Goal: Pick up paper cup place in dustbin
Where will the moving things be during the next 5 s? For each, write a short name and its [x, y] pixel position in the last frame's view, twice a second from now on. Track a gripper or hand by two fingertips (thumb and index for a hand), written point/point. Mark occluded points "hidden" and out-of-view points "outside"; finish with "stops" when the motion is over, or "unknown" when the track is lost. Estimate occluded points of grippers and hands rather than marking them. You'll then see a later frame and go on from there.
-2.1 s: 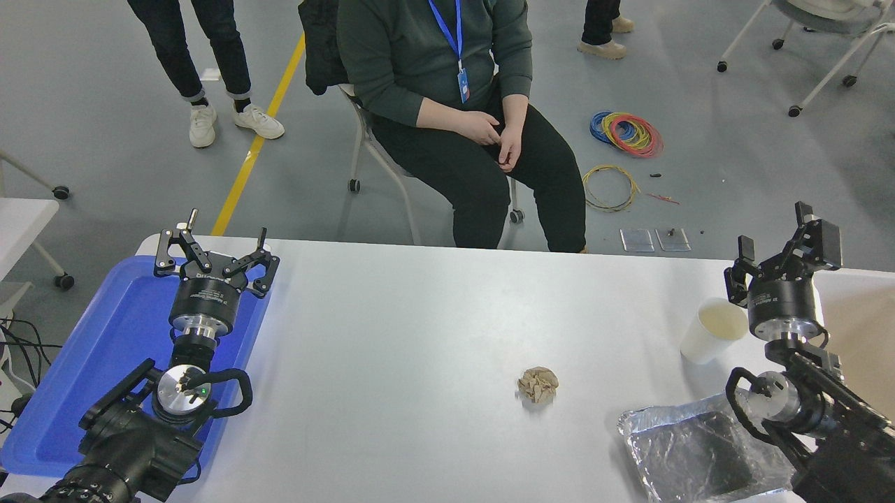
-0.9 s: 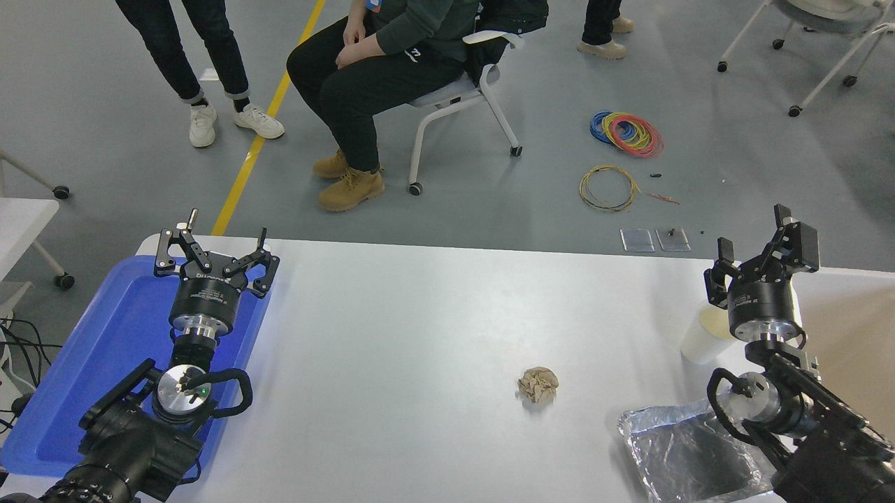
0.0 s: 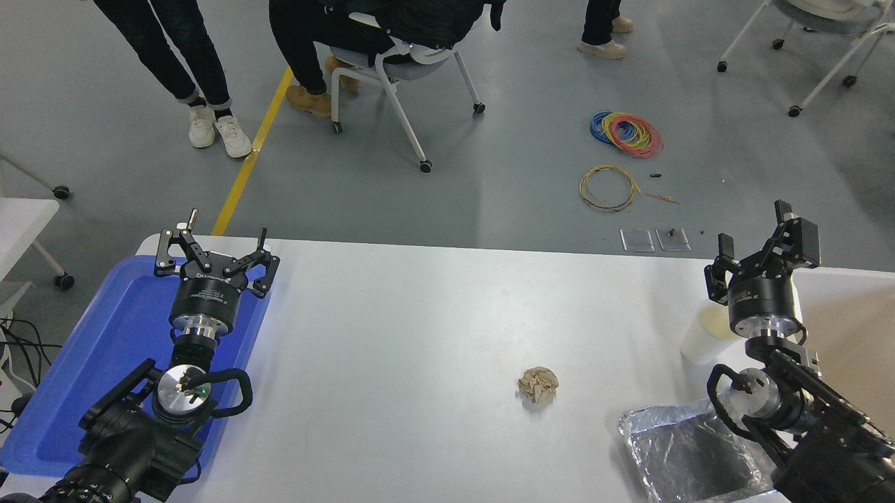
robot's right gripper: [776, 202]/[724, 233] [801, 188]/[749, 222] [826, 134]/[787, 181] [786, 135]/[787, 182] [774, 180]/[817, 213] [764, 193]/[825, 213] [711, 202]/[775, 215] [687, 202]/[753, 213] [682, 221]/[747, 231] [711, 260]/[775, 264] [727, 281]/[788, 282]

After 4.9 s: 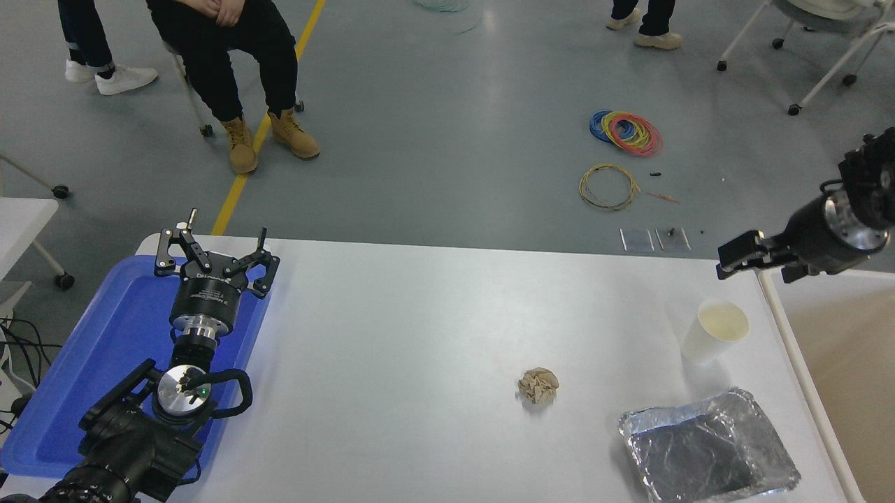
white paper cup: [715, 331] [715, 331] [715, 331] [713, 331] [713, 331] [709, 332] [710, 322] [746, 261] [779, 203] [795, 174] [830, 178]
human hand on the left: [220, 6]/[217, 17] [220, 22]/[217, 35] [223, 35]/[221, 48] [232, 49]/[231, 60] [236, 56]/[235, 68] [236, 60]/[235, 73] [238, 62]/[237, 75] [242, 72]/[241, 85] [249, 90]/[246, 103] [241, 109]/[234, 126] [232, 115]/[228, 132]
human hand on the right: [221, 13]/[221, 25] [221, 29]/[221, 44] [226, 42]/[226, 57] [233, 49]/[238, 64] [235, 54]/[242, 69] [236, 59]/[243, 76] [237, 63]/[245, 80] [234, 61]/[244, 80] [233, 47]/[240, 63] [233, 31]/[242, 46] [232, 26]/[241, 41]
robot's right gripper: [724, 274]/[785, 276] [730, 302]/[788, 300] [718, 314]/[772, 311] [725, 321]/[759, 319] [727, 324]/[746, 324] [732, 329]/[732, 329] [732, 314]/[732, 314] [771, 261]/[771, 261] [815, 184]/[815, 184] [825, 165]/[825, 165] [871, 171]/[871, 171]

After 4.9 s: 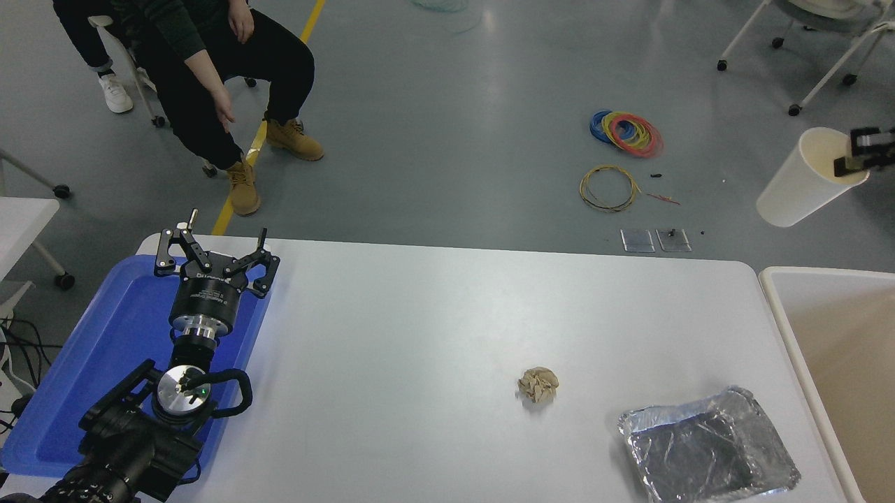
white paper cup: [810, 177] [889, 179] hidden hidden hidden [877, 372] hidden hidden hidden hidden hidden
human hand on the left: [232, 115]/[228, 131] [231, 116]/[227, 133] [231, 113]/[228, 131] [232, 113]/[229, 131] [238, 122]/[236, 135] [244, 128]/[241, 138] [246, 127]/[244, 137] [244, 125]/[241, 136] [246, 120]/[244, 131] [260, 103]/[262, 114] [255, 89]/[258, 102]
robot's right gripper: [853, 170]/[853, 170] outside outside outside outside outside [882, 378]/outside outside outside [811, 80]/[873, 103] [720, 129]/[781, 148]

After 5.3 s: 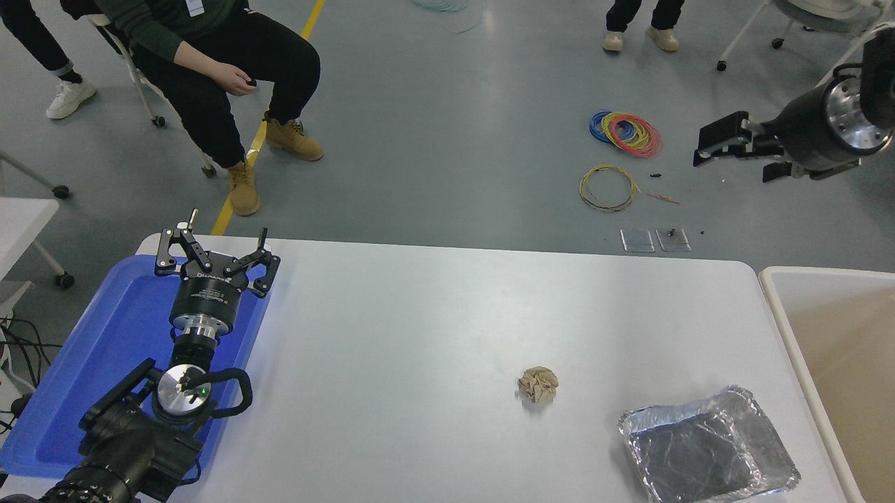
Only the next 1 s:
human hand on the left: [252, 80]/[255, 92] [214, 52]/[216, 67] [136, 12]/[137, 27]
robot's right gripper: [696, 173]/[762, 185] [695, 253]/[767, 253] [681, 299]/[752, 302]

